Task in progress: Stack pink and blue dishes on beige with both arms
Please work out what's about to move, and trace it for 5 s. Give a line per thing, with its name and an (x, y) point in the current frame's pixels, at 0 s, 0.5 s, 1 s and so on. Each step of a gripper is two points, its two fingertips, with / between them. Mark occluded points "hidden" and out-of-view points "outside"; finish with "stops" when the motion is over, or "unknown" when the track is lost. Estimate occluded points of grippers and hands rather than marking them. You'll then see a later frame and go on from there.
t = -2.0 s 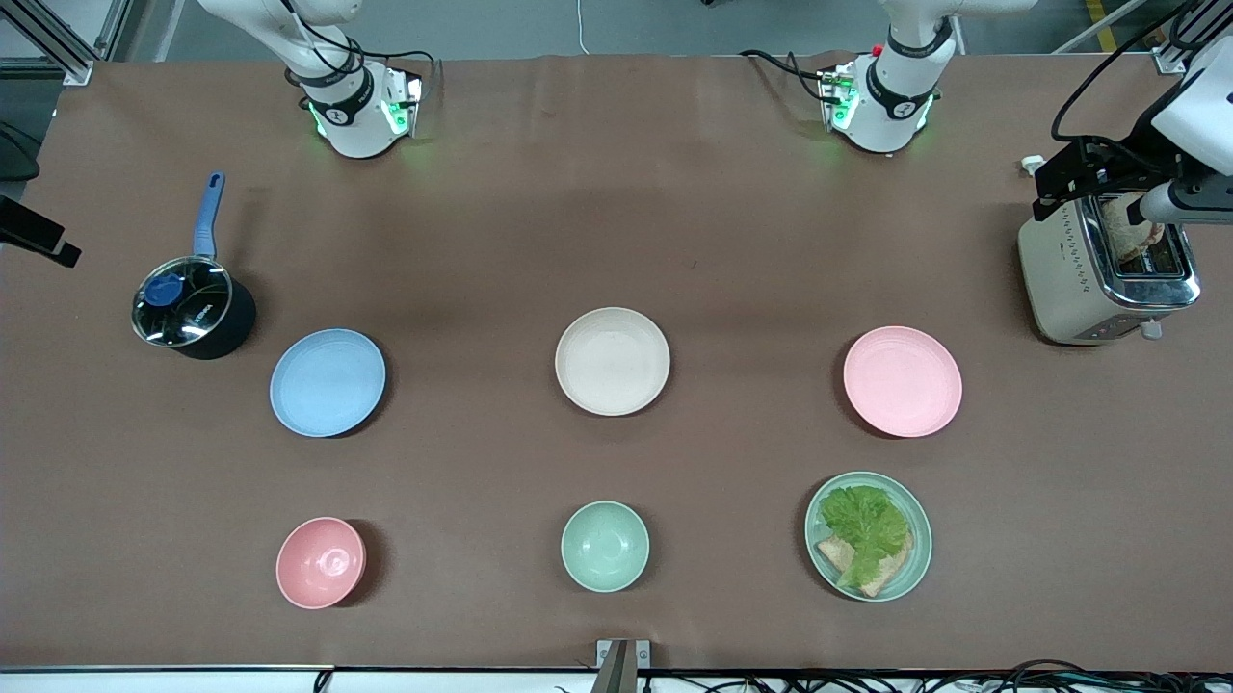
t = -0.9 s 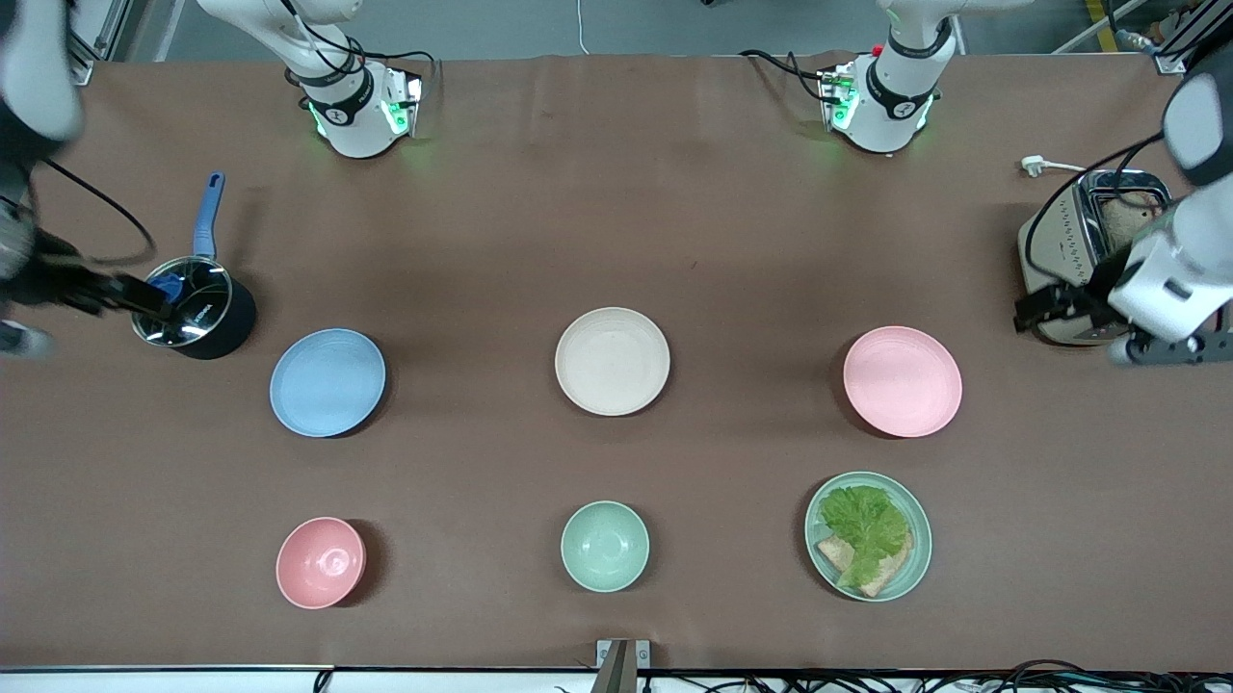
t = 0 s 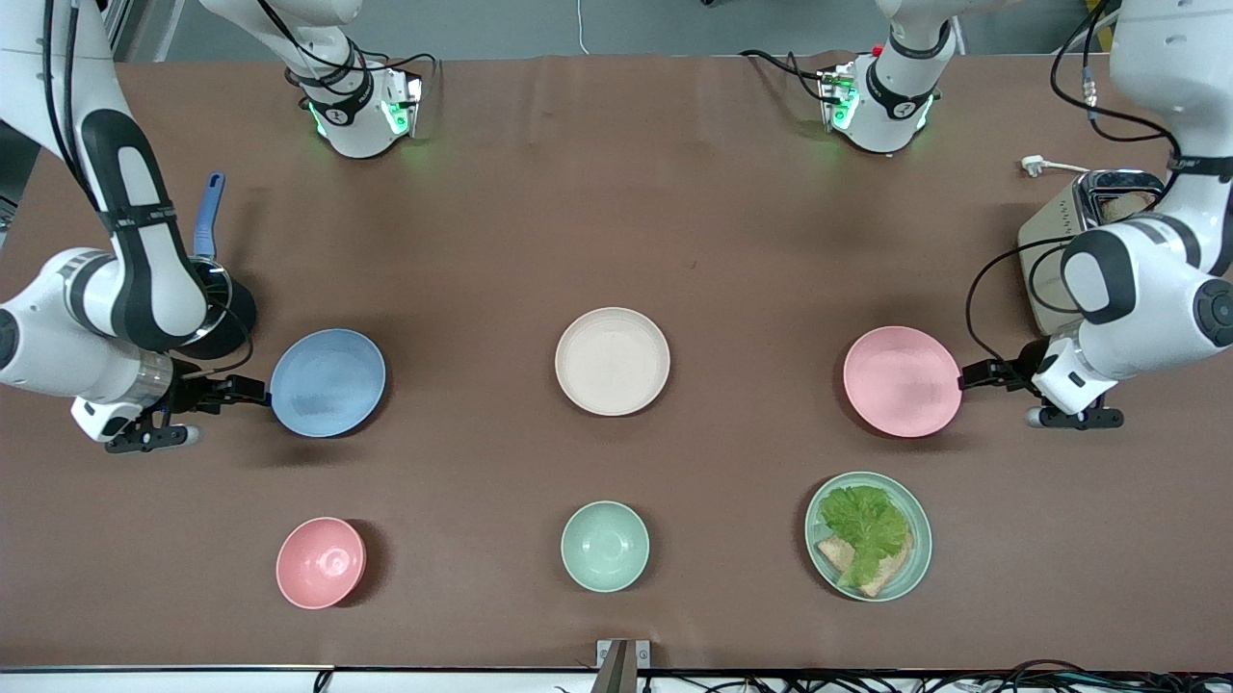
pink plate: (902, 381) (902, 381) (902, 388) (885, 392) (823, 384) (729, 365) (648, 350) (625, 351) stops
blue plate: (327, 383) (327, 383) (327, 383) (327, 383) (320, 384) (305, 386) (307, 385) (381, 373) (461, 356) (520, 342) (570, 345)
robot's left gripper: (962, 385)/(1005, 386) (944, 388)/(975, 392) (949, 392)/(960, 393) (945, 398)/(947, 398) (878, 387)/(880, 388) (742, 359)/(744, 359) (699, 348)/(702, 348) (677, 350)/(679, 350) (670, 354)/(675, 355) (669, 369)/(710, 371) (884, 387)/(959, 384)
robot's right gripper: (219, 408)/(267, 401) (237, 416)/(279, 408) (265, 409)/(297, 403) (266, 408)/(292, 403) (278, 405)/(280, 405) (271, 402)/(273, 402) (235, 394)/(236, 394) (311, 378)/(314, 378) (403, 359)/(405, 359) (457, 341)/(459, 340) (520, 348)/(523, 348)

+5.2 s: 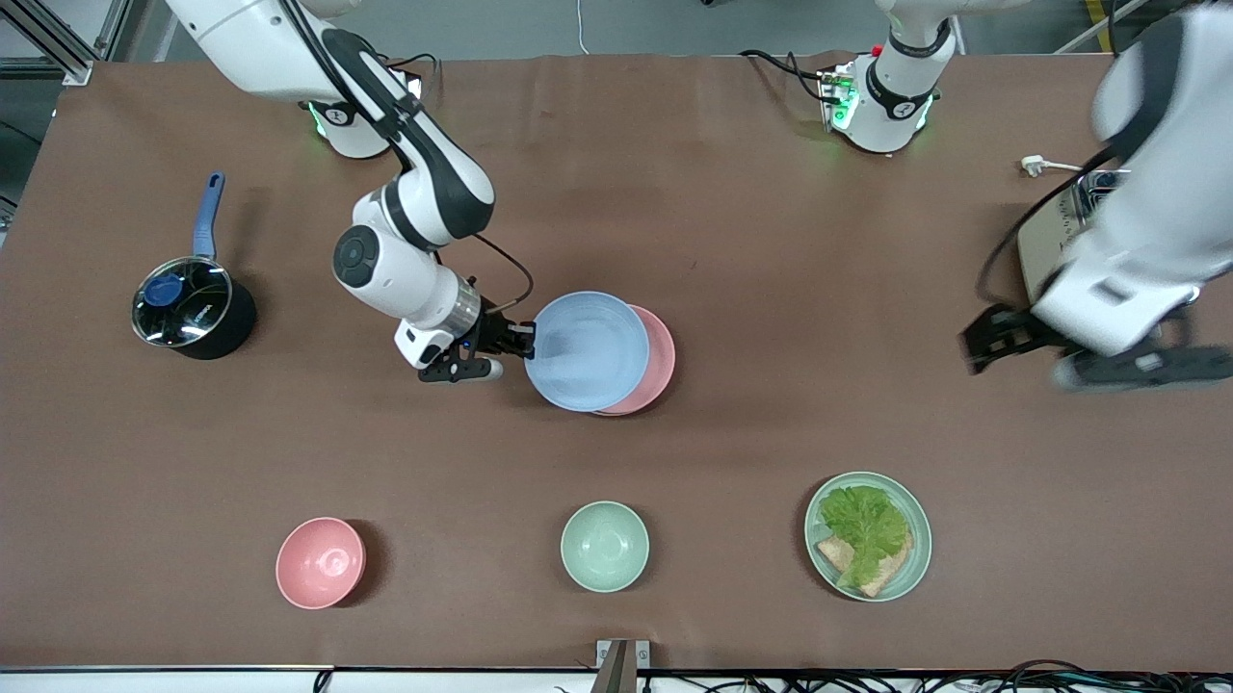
blue plate: (588, 350) (597, 353) (606, 355) stops
robot's left gripper: (978, 365)/(1061, 362) (1105, 264)/(1202, 264) (1109, 221)/(1201, 223) (1102, 219)/(1194, 221) (1102, 217)/(1194, 219) (1102, 217)/(1194, 219) (1102, 216)/(1194, 218) (1097, 210)/(1188, 212) (1076, 205)/(1166, 210) stops
robot's right gripper: (529, 354)/(531, 354) (556, 353)/(559, 353) (556, 356)/(559, 356) (553, 357)/(558, 357) (531, 371)/(568, 367) (436, 409)/(485, 406) (269, 395)/(334, 394) (69, 306)/(152, 322) (74, 253)/(152, 270) (71, 257)/(149, 271) (32, 254)/(114, 267)

